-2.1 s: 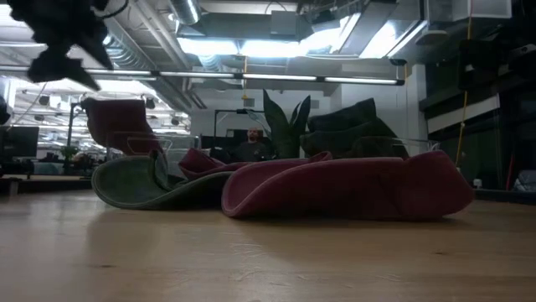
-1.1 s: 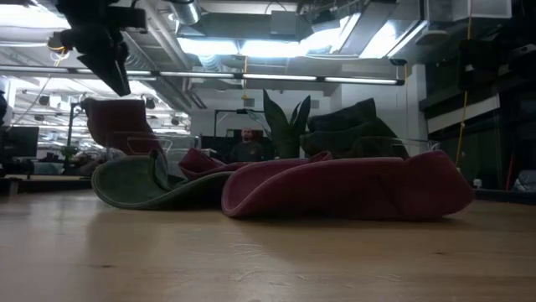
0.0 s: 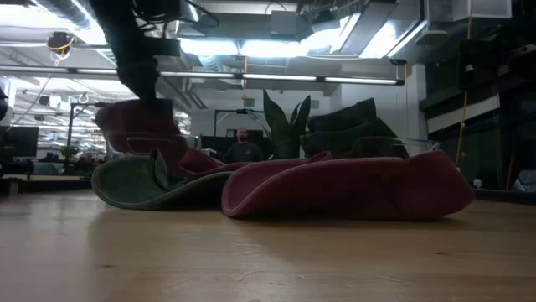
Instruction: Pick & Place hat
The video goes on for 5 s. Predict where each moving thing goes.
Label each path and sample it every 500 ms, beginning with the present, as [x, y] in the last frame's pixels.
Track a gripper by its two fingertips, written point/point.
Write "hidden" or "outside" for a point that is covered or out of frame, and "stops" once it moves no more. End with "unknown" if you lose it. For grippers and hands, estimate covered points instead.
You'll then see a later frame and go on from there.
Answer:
robot's left gripper: [158, 112]/[158, 112] [166, 121]/[166, 121] [134, 115]/[134, 116] [136, 125]/[135, 125] [144, 125]/[143, 126] [154, 102]/[148, 108] [134, 88]/[138, 92] [133, 100]/[137, 104] [127, 112]/[132, 116] [117, 123]/[120, 127] [120, 135]/[122, 138]

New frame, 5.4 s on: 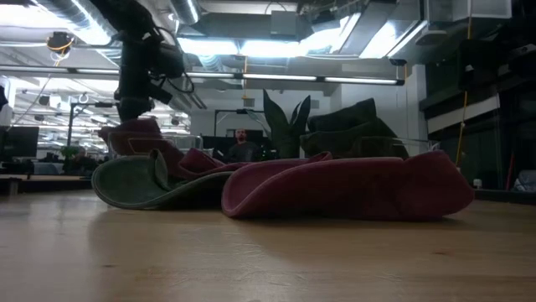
maroon baseball cap: [144, 148] [152, 154] stops
maroon baseball cap: [350, 189] [350, 189] [350, 189] [350, 189] [350, 189] [350, 189] [350, 189] [350, 189] [350, 189] [350, 189] [333, 177]
robot's left gripper: [128, 136]/[128, 136] [154, 131]/[154, 131] [161, 130]/[161, 133] [176, 105]/[178, 112] [203, 79]/[202, 77] [204, 84]/[196, 81] [215, 78]/[195, 67] [253, 77]/[226, 67] [304, 148]/[302, 148] [312, 191]/[323, 199] [265, 194]/[265, 200]

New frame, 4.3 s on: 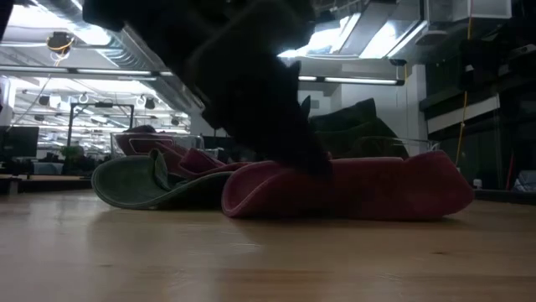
maroon baseball cap: [350, 189] [350, 190] [308, 158] [156, 166] [138, 207] [141, 210] [141, 210] [141, 210] [142, 210] [140, 210] [135, 210]
green baseball cap: [181, 184] [181, 183] [179, 182] [173, 168] [172, 185] stops
robot's left gripper: [315, 171]/[326, 174] [288, 196]/[296, 204] [201, 154]/[199, 154] [113, 108]/[109, 109] [121, 89]/[89, 97] [81, 66]/[49, 41] outside outside outside outside outside

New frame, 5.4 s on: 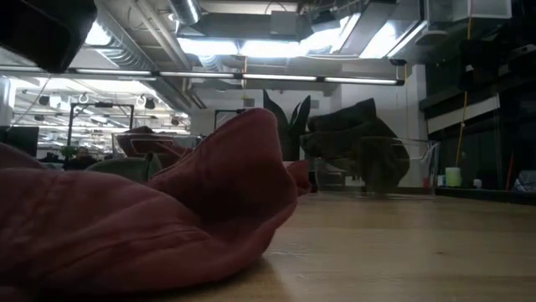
maroon baseball cap: [126, 211] [50, 168] [59, 158] [54, 179] [54, 179] [55, 179] [56, 178] [58, 178] [62, 162] [65, 122] [72, 91]
robot's left gripper: outside outside [6, 104]/outside [26, 106]/outside outside outside outside outside outside outside outside

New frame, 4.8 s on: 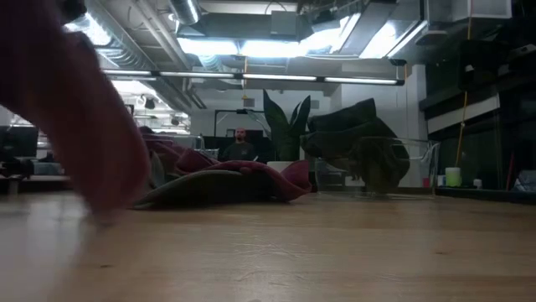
maroon baseball cap: [63, 96] [85, 82] [151, 57] [199, 57] [189, 80] [187, 94] [197, 111] [186, 120] [175, 129] [165, 136] [161, 139]
robot's left gripper: outside [40, 22]/[39, 22] [129, 34]/[129, 34] [177, 44]/[177, 44] [169, 58]/[169, 58] [170, 72]/[170, 72] [189, 90]/[189, 90] [177, 103]/[177, 103] [156, 115]/[155, 115] [152, 123]/[151, 124] [133, 125]/[132, 126]

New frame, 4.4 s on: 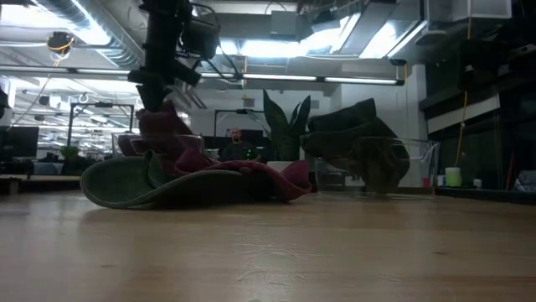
maroon baseball cap: [166, 136] [162, 138] [158, 140] [155, 142] stops
robot's left gripper: [152, 120]/[151, 121] [138, 127]/[137, 127] [133, 122]/[133, 123] [138, 124]/[136, 126] [145, 116]/[142, 122] [168, 89]/[164, 94] [206, 77]/[191, 78] [242, 118]/[223, 125] [252, 131]/[237, 142] [257, 130]/[246, 143] [259, 137]/[250, 150]

